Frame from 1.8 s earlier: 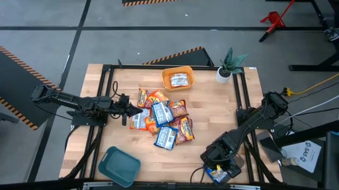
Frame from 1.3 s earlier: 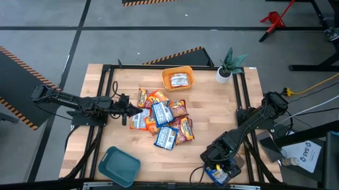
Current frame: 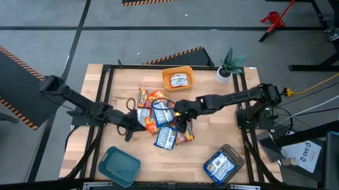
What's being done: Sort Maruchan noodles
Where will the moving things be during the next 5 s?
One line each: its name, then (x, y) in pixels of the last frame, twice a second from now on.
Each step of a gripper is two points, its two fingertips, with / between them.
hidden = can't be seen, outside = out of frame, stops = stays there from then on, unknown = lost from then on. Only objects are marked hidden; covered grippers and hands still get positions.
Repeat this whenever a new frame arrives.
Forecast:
blue noodle packet: (166, 138) (166, 138) (166, 138) (166, 137) (166, 137) (167, 137) (167, 136) (168, 136) (168, 136) (169, 136) (177, 133)
robot's left gripper: (147, 130)/(147, 130) (157, 142)/(157, 142) (160, 146)/(160, 146) (159, 145)/(159, 145) (159, 144)/(159, 144) (161, 144)/(161, 144) (160, 144)/(160, 144) (160, 143)/(160, 143) (161, 141)/(161, 141) (161, 141)/(161, 141) (161, 133)/(161, 133)
robot's right gripper: (173, 124)/(176, 118) (172, 121)/(175, 116) (169, 125)/(172, 119) (169, 126)/(173, 119) (168, 125)/(172, 118) (168, 125)/(172, 118) (167, 129)/(169, 122) (169, 132)/(171, 124) (168, 139)/(170, 132) (169, 138)/(169, 135) (172, 134)/(173, 132)

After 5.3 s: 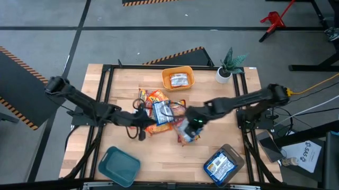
blue noodle packet: (188, 130) (219, 144) (232, 152) (231, 156) stops
robot's left gripper: (158, 122)/(158, 122) (157, 111)/(157, 111) (157, 108)/(157, 108) (157, 107)/(157, 107) (157, 107)/(157, 107) (157, 107)/(157, 107) (157, 107)/(157, 107) (157, 107)/(157, 107) (155, 114)/(155, 114) (156, 111)/(156, 111) (152, 113)/(152, 113)
robot's right gripper: (190, 130)/(192, 128) (221, 145)/(224, 144) (236, 149)/(239, 147) (234, 154)/(236, 151) (232, 156)/(234, 153) (231, 157)/(233, 153) (230, 159)/(232, 155) (231, 161)/(235, 153) (221, 146)/(227, 139) (187, 125)/(193, 119) (170, 128)/(171, 120)

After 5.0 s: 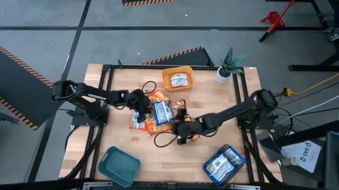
blue noodle packet: (163, 113) (162, 113) (163, 113) (163, 113) (162, 113) (161, 111) (160, 111) (168, 119) (192, 139) (215, 159) (217, 162)
robot's left gripper: (152, 113)/(152, 113) (153, 109)/(153, 109) (158, 108)/(158, 108) (157, 110)/(157, 110) (157, 110)/(157, 110) (157, 110)/(157, 110) (156, 109)/(156, 109) (153, 101)/(153, 101) (151, 99)/(151, 99) stops
robot's right gripper: (170, 128)/(171, 120) (170, 122)/(170, 113) (169, 124)/(168, 116) (169, 121)/(167, 113) (166, 116)/(164, 109) (163, 114)/(162, 109) (162, 114)/(161, 110) (169, 123)/(170, 119) (199, 147)/(201, 144) (220, 159)/(224, 157) (219, 165)/(223, 163)

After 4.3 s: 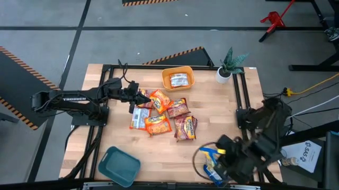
blue noodle packet: (213, 158) (216, 161) (219, 164) (220, 166) (220, 167) stops
robot's left gripper: (151, 101)/(151, 101) (151, 99)/(151, 99) (151, 97)/(151, 97) stops
robot's right gripper: (217, 161)/(220, 157) (219, 163)/(223, 161) (220, 169)/(223, 167) (217, 170)/(220, 169) (220, 171)/(224, 168) (226, 172)/(233, 168) (228, 173)/(234, 169) (219, 164)/(222, 162) (230, 165)/(230, 164) (225, 167)/(225, 167) (226, 167)/(226, 167)

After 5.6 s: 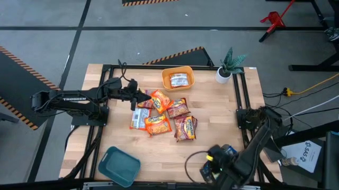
dark red noodle packet: (184, 129) (184, 129) (184, 129) (184, 128) (183, 128) (182, 128) (177, 129) (150, 135) (141, 146) (132, 157) (123, 168)
robot's left gripper: (151, 98)/(151, 98) (153, 107)/(153, 107) (165, 118)/(165, 118) (175, 124)/(175, 124) (177, 127)/(177, 127) (176, 128)/(176, 128) (168, 119)/(168, 119) (144, 101)/(144, 101) (127, 85)/(127, 85) (126, 89)/(126, 89) (126, 89)/(126, 89)
robot's right gripper: (209, 161)/(209, 161) (195, 129)/(203, 126) (189, 132)/(197, 130) (186, 131)/(193, 129) (182, 131)/(190, 129) (182, 131)/(185, 130) (177, 131)/(178, 130) (152, 137)/(153, 136) (131, 152)/(131, 151) (128, 167)/(128, 166) (130, 169)/(129, 167)

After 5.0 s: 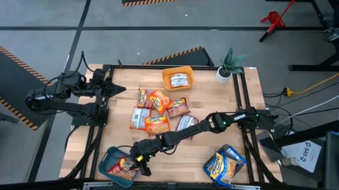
robot's left gripper: (126, 89)/(126, 89) (126, 91)/(126, 91) (125, 106)/(125, 106) (130, 127)/(130, 127) (126, 144)/(124, 147) (128, 148)/(125, 154) (127, 153)/(124, 159) (125, 156)/(123, 160) (122, 159)/(122, 159) (124, 159)/(124, 159) (120, 156)/(120, 156)
robot's right gripper: (130, 169)/(129, 167) (129, 167)/(128, 160) (134, 157)/(133, 150) (154, 134)/(154, 126) (163, 135)/(162, 127) (167, 144)/(166, 135) (168, 148)/(167, 139) (168, 147)/(167, 138) (167, 145)/(166, 136) (166, 143)/(166, 135) (165, 140)/(165, 131)

